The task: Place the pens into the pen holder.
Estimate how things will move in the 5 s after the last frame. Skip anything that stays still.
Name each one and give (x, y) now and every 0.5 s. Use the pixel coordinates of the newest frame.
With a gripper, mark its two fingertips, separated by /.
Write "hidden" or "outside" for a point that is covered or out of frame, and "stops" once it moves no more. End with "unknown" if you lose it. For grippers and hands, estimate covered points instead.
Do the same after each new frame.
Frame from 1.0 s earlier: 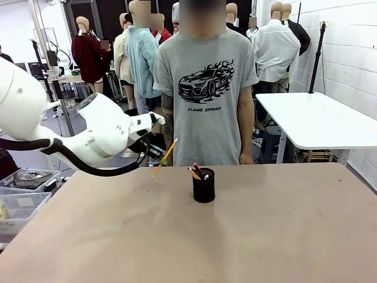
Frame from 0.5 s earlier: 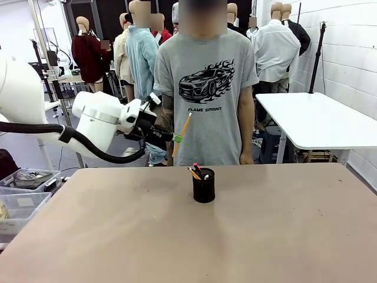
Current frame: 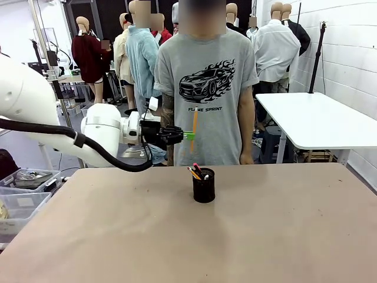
orange pencil: (194, 130) (209, 136) (209, 149) (211, 156) (213, 160) (214, 170) (212, 175) (210, 177) stops
robot's left gripper: (192, 138)/(191, 137) (208, 140)/(208, 139) (210, 154)/(210, 153) (211, 160)/(211, 159) (213, 164)/(212, 164) (210, 161)/(209, 157) (197, 155)/(195, 148) (172, 145)/(169, 139) (122, 171)/(111, 163) (91, 163)/(70, 159) (111, 161)/(88, 165)

